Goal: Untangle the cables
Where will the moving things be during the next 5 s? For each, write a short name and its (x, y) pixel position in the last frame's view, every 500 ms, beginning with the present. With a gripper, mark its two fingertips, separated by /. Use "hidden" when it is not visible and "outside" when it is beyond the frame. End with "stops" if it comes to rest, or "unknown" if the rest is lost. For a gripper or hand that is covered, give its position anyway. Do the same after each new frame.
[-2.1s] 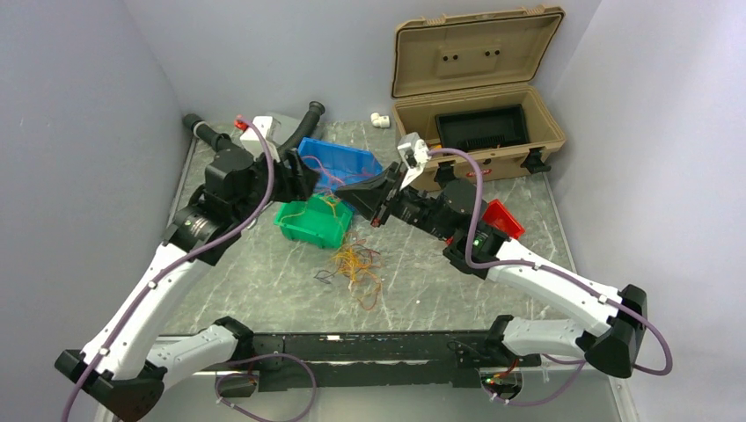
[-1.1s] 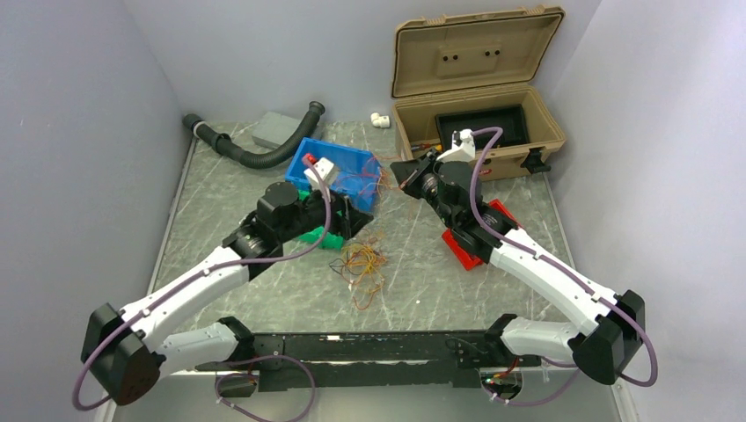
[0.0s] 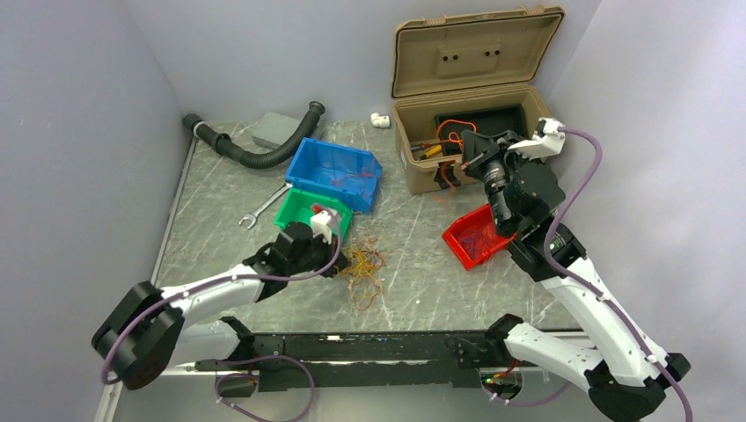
red-orange cable: (452, 152) (406, 147) (365, 132) (348, 150) (333, 171) stops
yellow cable: (356, 259) (350, 255) (346, 254) (345, 254) (344, 253) (342, 251) (336, 237) (329, 215) (284, 169) (263, 150) (292, 146)
yellow cable: (362, 263) (361, 263) (360, 263) (360, 263) (360, 263) (359, 264) (355, 268) (353, 269) (398, 253) (420, 252) (396, 265)
orange cable: (364, 277) (364, 277) (364, 277) (364, 277) (364, 277) (364, 277) (361, 279) (360, 282) (398, 265) (419, 261) (403, 273)
dark purple cable: (351, 263) (349, 263) (349, 263) (349, 263) (349, 263) (348, 263) (340, 266) (337, 270) (391, 261) (419, 247) (397, 256)
robot's left gripper: (350, 262)/(350, 262) (332, 259)/(332, 259) (321, 259)/(321, 259) (314, 259)/(314, 259) (312, 259)/(312, 259) (309, 251)/(309, 251) (312, 232)/(312, 232) (318, 216)/(318, 216) (282, 170)/(282, 170) (260, 162)/(260, 162) (284, 151)/(284, 151)
robot's right gripper: (466, 131)/(466, 131) (419, 122)/(419, 122) (373, 94)/(374, 94) (346, 104)/(346, 104) (334, 173)/(334, 173) (335, 177)/(353, 175) (362, 236)/(376, 226) (345, 271)/(360, 261) (403, 255)/(404, 255) (435, 244)/(436, 244) (406, 249)/(406, 249)

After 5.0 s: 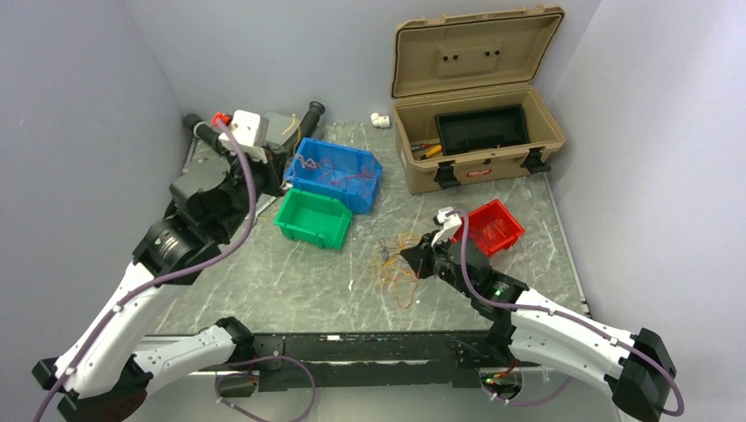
yellow cable: (295, 146) (306, 167) (318, 183) (315, 189) (304, 192) (310, 192) (328, 195) (310, 188) (305, 188) (310, 190) (311, 187)
yellow cable: (394, 266) (381, 280) stops
orange cable: (401, 274) (389, 290) stops
dark purple cable: (395, 256) (381, 271) stops
robot's left gripper: (288, 150)/(288, 150) (304, 152)/(304, 152) (316, 172)/(316, 172) (316, 182)/(316, 182) (301, 189)/(301, 189) (307, 179)/(307, 179) (322, 162)/(322, 162) (288, 146)/(288, 146) (279, 142)/(279, 142) (292, 141)/(292, 141) (299, 130)/(299, 130)
robot's right gripper: (402, 251)/(403, 250) (378, 269)/(395, 253) stops

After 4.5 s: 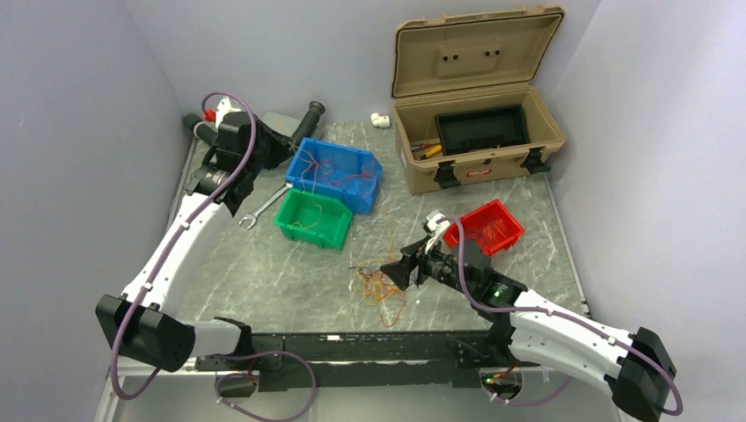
yellow cable: (310, 190) (312, 187) (310, 183) (315, 195) (321, 207) (322, 215) stops
robot's left gripper: (292, 140)/(292, 140) (299, 131)/(299, 131) (292, 163)/(292, 163) (298, 198)/(298, 198) (306, 203)/(306, 203) (301, 221)/(301, 221) (297, 213)/(299, 213) (294, 207)/(301, 206) (298, 207)/(298, 207) (293, 212)/(293, 212) (294, 213)/(294, 213)
robot's right gripper: (381, 266)/(400, 250) (381, 266)/(400, 250) (381, 265)/(400, 249) (380, 264)/(400, 248) (381, 263)/(401, 247) (382, 264)/(402, 249) (380, 262)/(402, 248) (377, 269)/(396, 255) (348, 240)/(367, 227) (326, 223)/(338, 211) (328, 215)/(328, 215)

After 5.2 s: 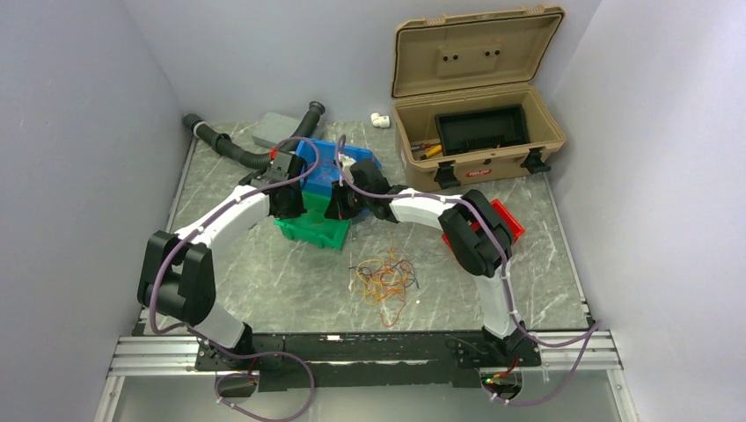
yellow cable: (379, 283) (379, 283) (379, 283) (379, 283) (379, 283) (379, 283) (379, 283) (378, 282) (376, 265) (354, 231) (337, 227)
orange cable: (387, 293) (387, 293) (387, 293) (387, 293) (387, 293) (387, 293) (387, 293) (386, 292) (384, 278) (394, 247) (385, 248)
dark purple cable: (387, 275) (387, 275) (387, 275) (387, 275) (387, 275) (387, 275) (387, 275) (386, 275) (393, 264) (418, 250) (422, 254)
robot's left gripper: (295, 215)/(295, 215) (292, 214)/(292, 214) (292, 218)/(292, 218) (297, 218)/(297, 218) (291, 209)/(302, 208) (326, 220)/(353, 227) (363, 252)/(380, 260) (372, 258)/(372, 258) (359, 234)/(359, 234) (290, 184)/(290, 184) (265, 186)/(265, 186)
robot's right gripper: (326, 215)/(326, 215) (332, 220)/(332, 220) (333, 218)/(337, 220) (333, 207)/(344, 211) (358, 210)/(373, 214) (389, 233)/(409, 231) (397, 249)/(415, 245) (390, 277)/(407, 273) (408, 261)/(408, 261) (457, 247)/(457, 248) (456, 251)/(456, 251)

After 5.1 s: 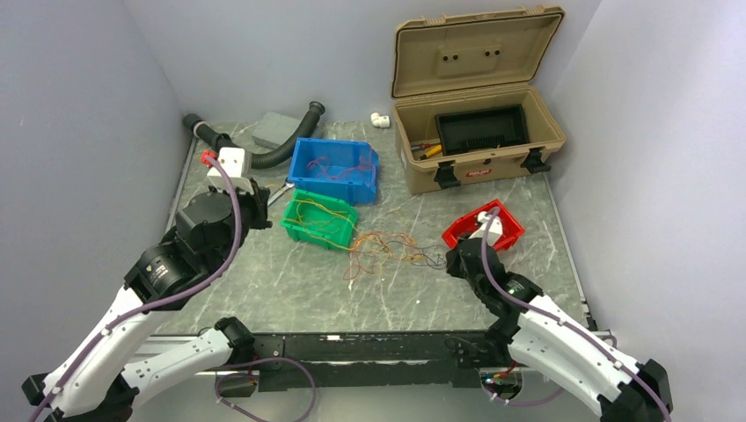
yellow cable: (333, 230) (335, 233) (336, 235) (329, 234) (316, 230) (281, 231) (297, 235) (312, 231) (296, 222) (260, 211) (235, 217)
orange cable: (380, 252) (375, 260) (370, 268) (384, 270) (410, 268) (419, 270) (413, 276) (404, 280) (399, 280) stops
dark purple cable: (420, 256) (407, 262) (395, 268) (399, 269) (416, 267) (418, 266) (419, 273) (417, 275) (414, 275) (408, 273) (407, 273)
robot's left gripper: (267, 189)/(267, 189) (301, 220)/(301, 220) (304, 225)/(304, 225) (311, 224)/(311, 224) (259, 192)/(259, 192) (201, 185)/(201, 185) (270, 175)/(270, 175) (298, 190)/(298, 190) (272, 172)/(272, 172) (201, 154)/(201, 154) (203, 163)/(203, 163)
robot's right gripper: (448, 253)/(450, 254) (418, 259)/(444, 258) (410, 267)/(436, 262) (372, 262)/(397, 255) (432, 262)/(432, 262) (447, 262)/(447, 262) (388, 264)/(412, 253) (342, 269)/(355, 247) (352, 281)/(354, 277) (394, 256)/(394, 256) (375, 257)/(402, 241)

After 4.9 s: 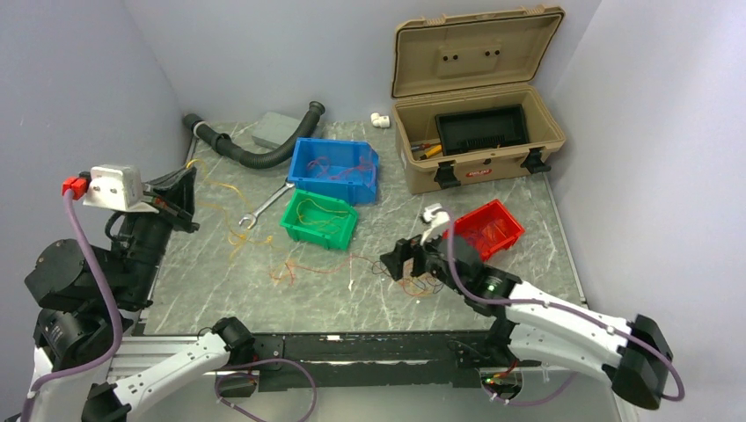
yellow cable: (230, 218) (277, 209) (268, 195) (203, 200) (281, 195) (314, 213) (333, 197) (314, 201) (315, 211) (321, 217) (321, 218)
orange cable: (394, 279) (402, 278) (408, 279) (418, 279) (419, 278) (414, 275) stops
robot's left gripper: (195, 164)/(195, 164) (251, 162)/(251, 162) (234, 154)/(234, 154) (161, 159)/(161, 159) (246, 148)/(246, 148) (307, 154)/(307, 154) (312, 146)/(312, 146) (300, 146)/(300, 146) (299, 164)/(299, 164) (306, 192)/(306, 192) (301, 209)/(301, 209)
robot's right gripper: (381, 255)/(408, 242) (329, 261)/(345, 233) (332, 270)/(332, 269) (424, 243)/(424, 243) (401, 242)/(431, 239) (401, 241)/(430, 234) stops

